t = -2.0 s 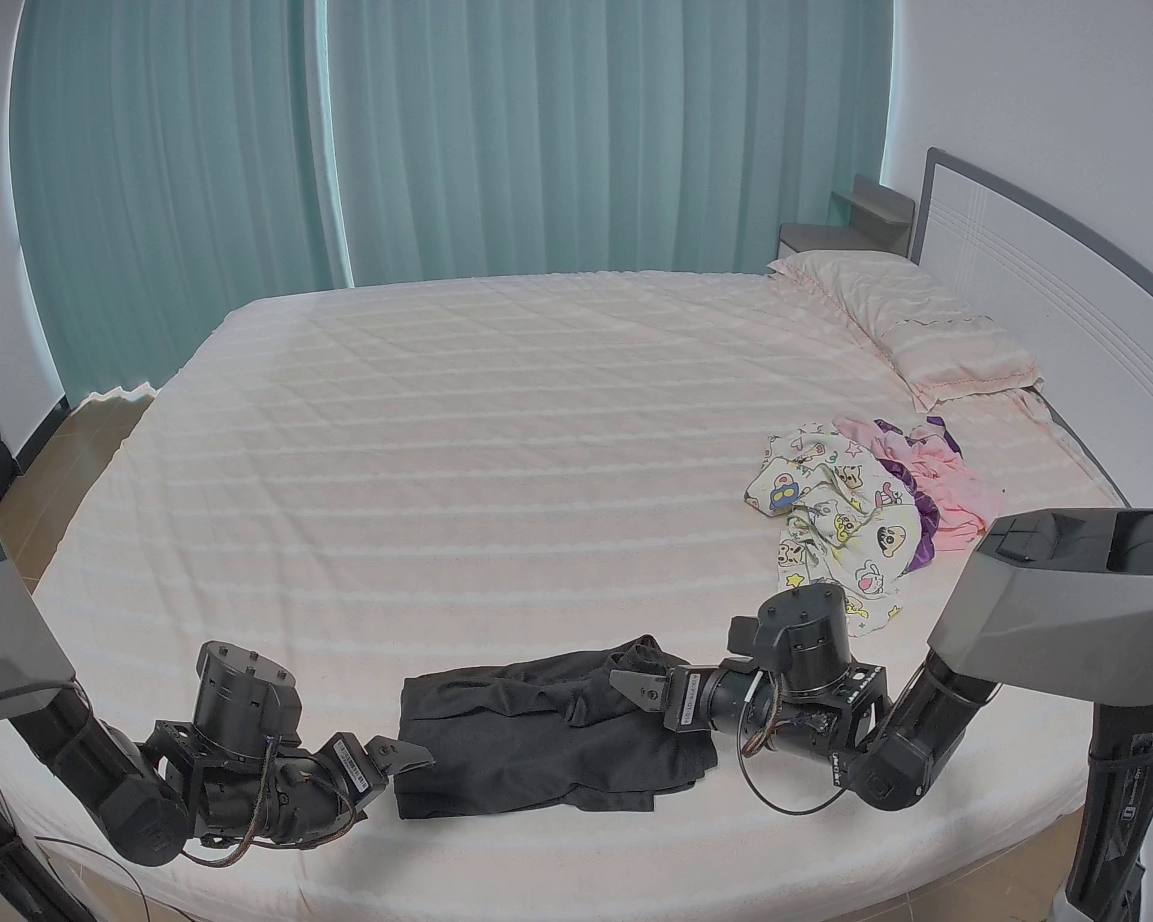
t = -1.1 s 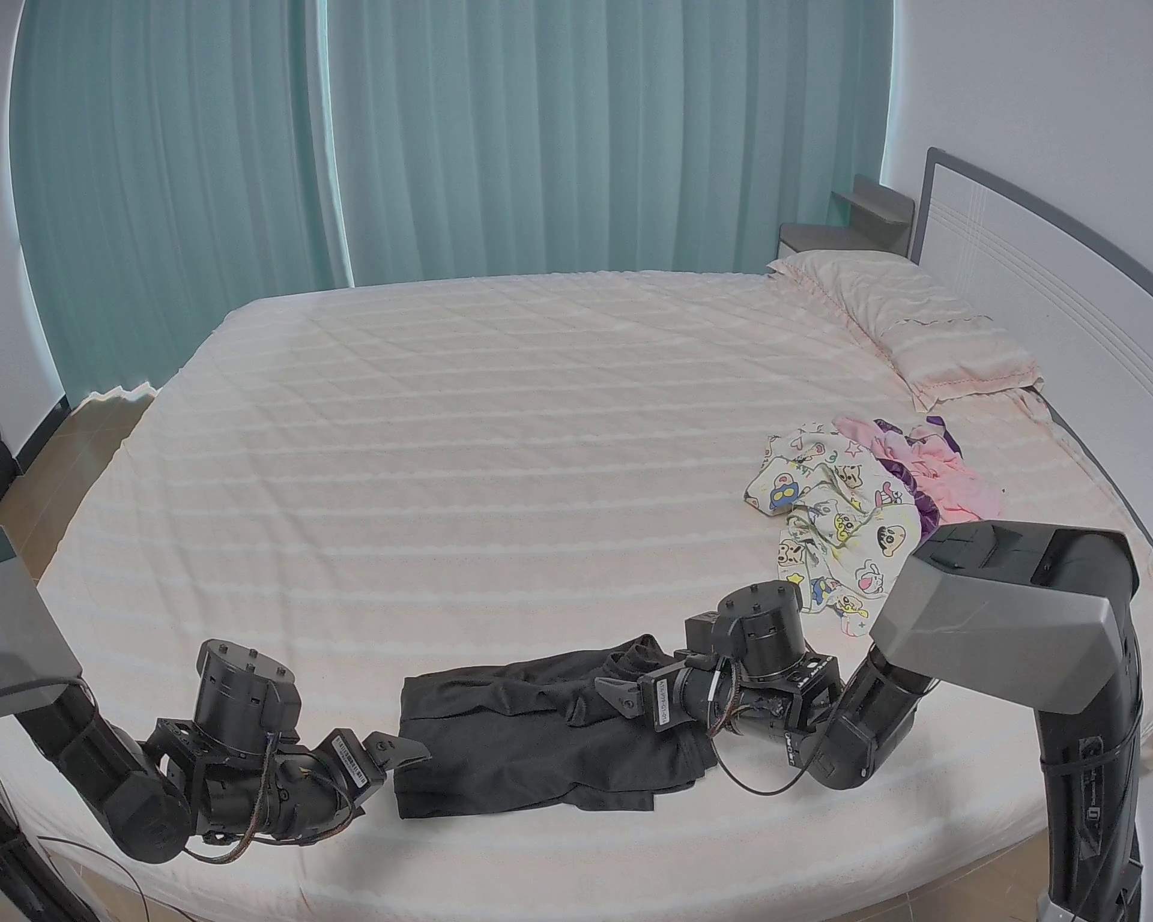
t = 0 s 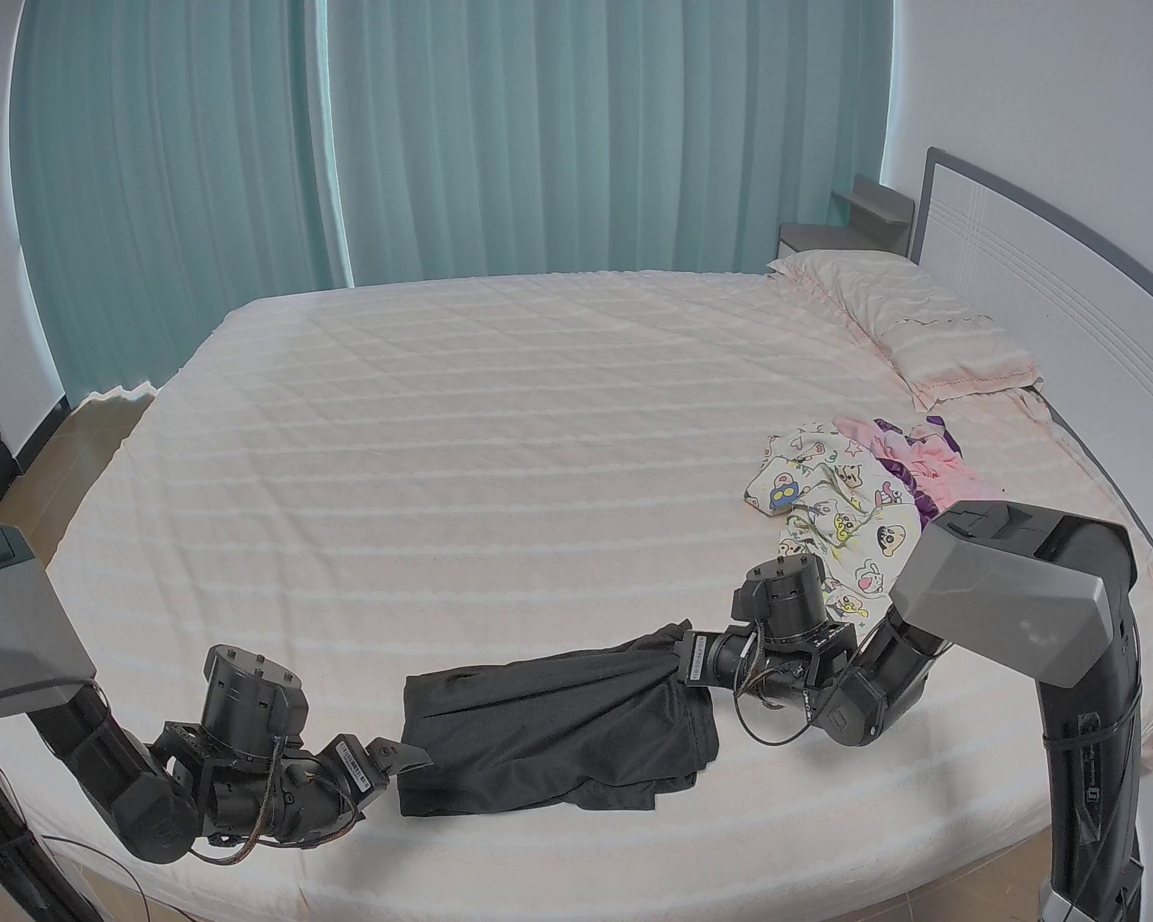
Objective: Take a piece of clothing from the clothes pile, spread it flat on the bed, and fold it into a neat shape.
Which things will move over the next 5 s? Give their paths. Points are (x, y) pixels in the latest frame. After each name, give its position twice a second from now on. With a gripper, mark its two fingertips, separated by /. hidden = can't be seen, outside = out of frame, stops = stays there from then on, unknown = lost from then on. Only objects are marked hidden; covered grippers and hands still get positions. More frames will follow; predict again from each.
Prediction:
robot's right gripper: (680, 644)/(685, 644) (657, 631)/(716, 648) (682, 679)/(745, 701) (663, 718)/(726, 731) (661, 720)/(723, 731) (699, 741)/(702, 741) (712, 759)/(716, 760) (721, 772)/(725, 772) (694, 709)/(757, 717) (655, 623)/(718, 646) (668, 640)/(679, 644)

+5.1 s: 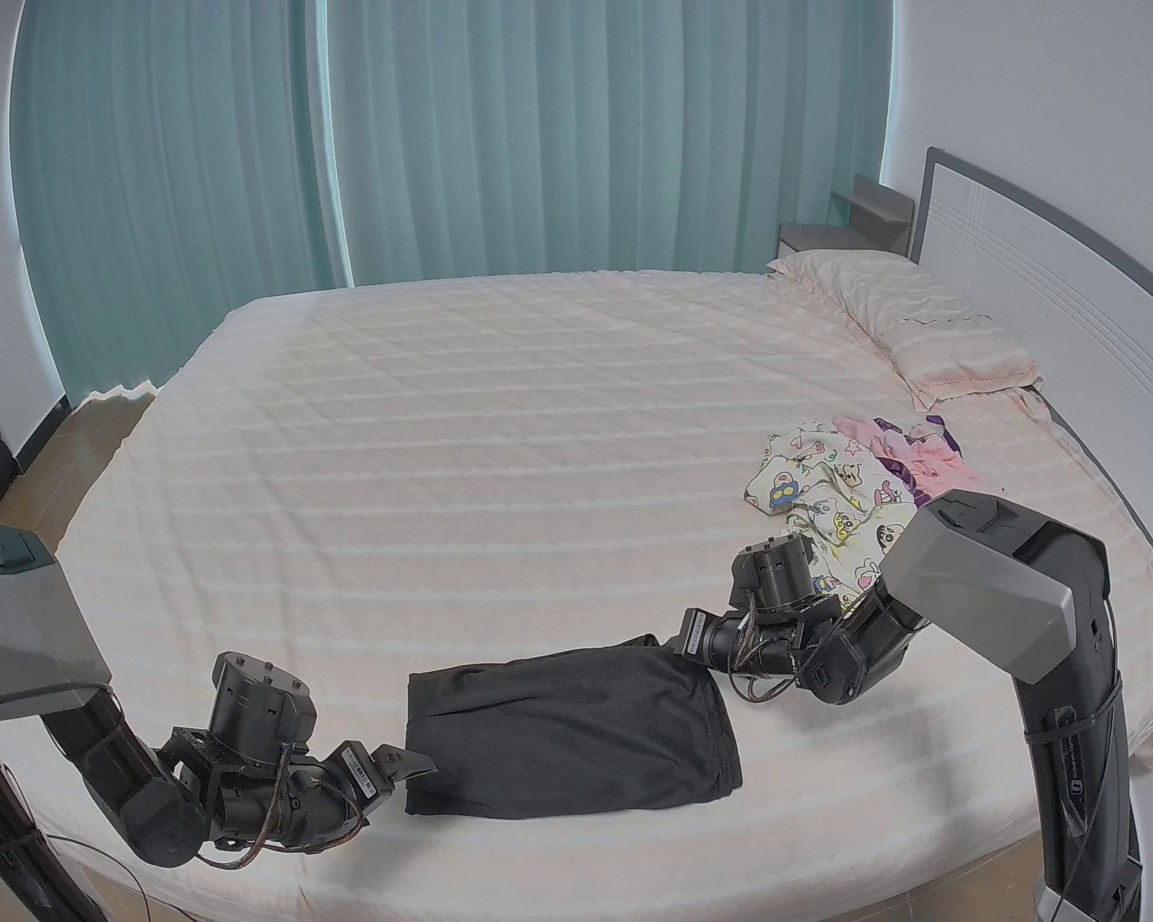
robot's left gripper: (365, 819)/(429, 767) (365, 820)/(429, 767) (365, 821)/(429, 768) (368, 812)/(432, 760) (370, 777)/(442, 738) (355, 727)/(427, 697) (383, 713)/(453, 687) (418, 738)/(491, 722) (430, 749)/(503, 736) (458, 751)/(464, 750) (439, 757)/(444, 756)
robot's right gripper: (673, 640)/(677, 642) (693, 620)/(697, 621) (678, 610)/(724, 633) (698, 627)/(758, 655) (725, 666)/(784, 696) (744, 673)/(799, 709) (743, 686)/(798, 721) stops

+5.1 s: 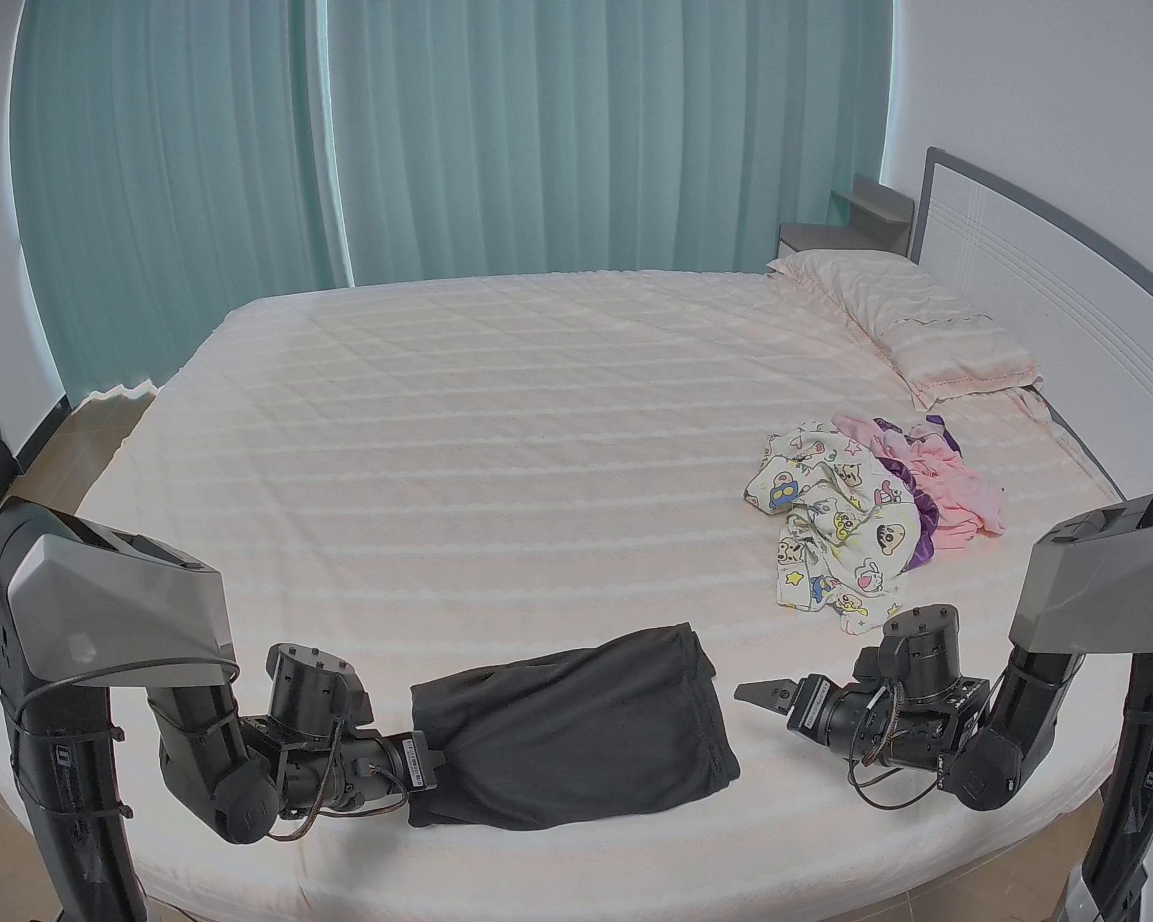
black folded pants: (575, 733) (570, 737) (561, 745) (557, 755) (556, 764) (555, 765) (556, 742) (557, 725) stops
robot's left gripper: (435, 757)/(440, 756) (424, 751)/(429, 750) (410, 750)/(415, 748) (408, 751)/(414, 750) (394, 754)/(424, 746) (344, 762)/(411, 737) (337, 783)/(395, 745) stops
robot's right gripper: (740, 689)/(795, 724) (740, 690)/(794, 727) (740, 692)/(794, 728) (739, 690)/(793, 726) (740, 690)/(794, 727) (738, 694)/(793, 730) (679, 747)/(747, 763) (643, 765)/(715, 770) (688, 777)/(692, 777) (710, 777)/(724, 777) (706, 712)/(776, 723)

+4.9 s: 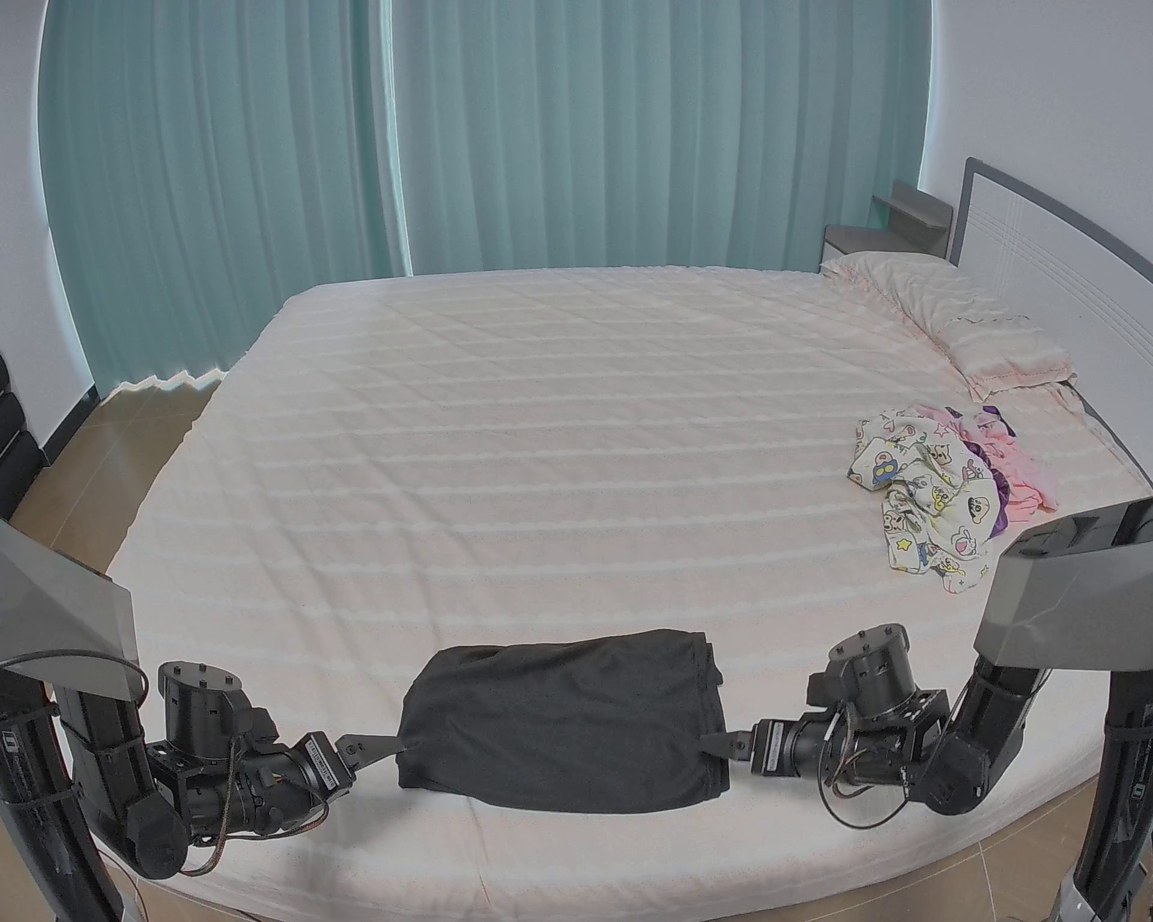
robot's left gripper: (344, 787)/(398, 745) (344, 788)/(398, 745) (344, 789)/(398, 746) (345, 789)/(399, 747) (345, 789)/(399, 747) (344, 789)/(398, 747) (344, 789)/(398, 746) (317, 729)/(369, 685) (218, 668)/(272, 636) (123, 744)/(181, 750) (24, 746)/(86, 756)
robot's right gripper: (703, 741)/(774, 746) (676, 607)/(739, 636) (648, 610)/(710, 638) (683, 623)/(686, 624) (698, 607)/(701, 609) (705, 609)/(709, 611) (685, 599)/(737, 630) (759, 549)/(818, 595) (920, 508)/(971, 559) (1083, 634)/(1118, 650) (1114, 739)/outside

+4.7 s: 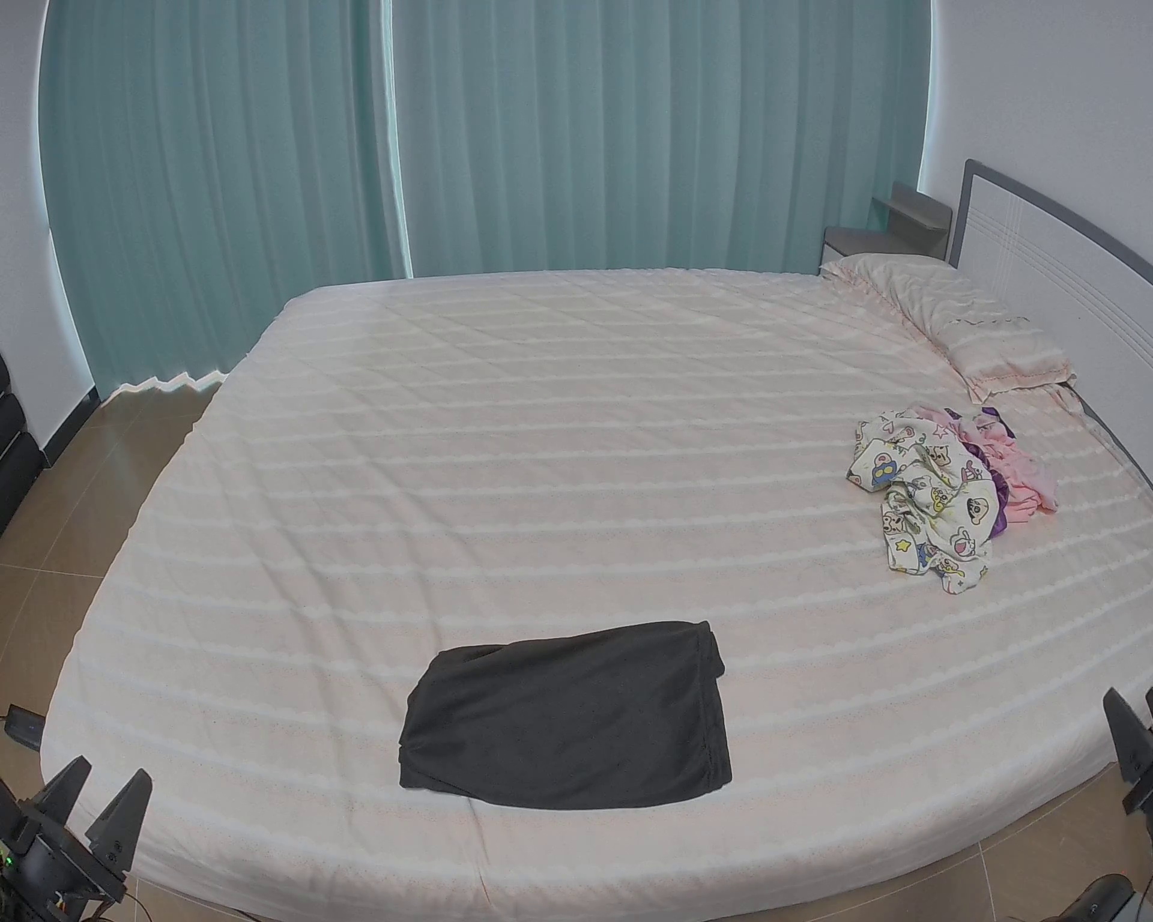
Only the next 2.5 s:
robot's left gripper: (86, 761)/(146, 775) (4, 747)/(69, 753) (23, 756)/(101, 782) (53, 767)/(136, 811) stops
robot's right gripper: (1112, 686)/(1149, 688) (1114, 744)/outside (1111, 749)/outside (1069, 792)/(1133, 747) (1077, 784)/(1139, 739) (1076, 784)/(1139, 739)

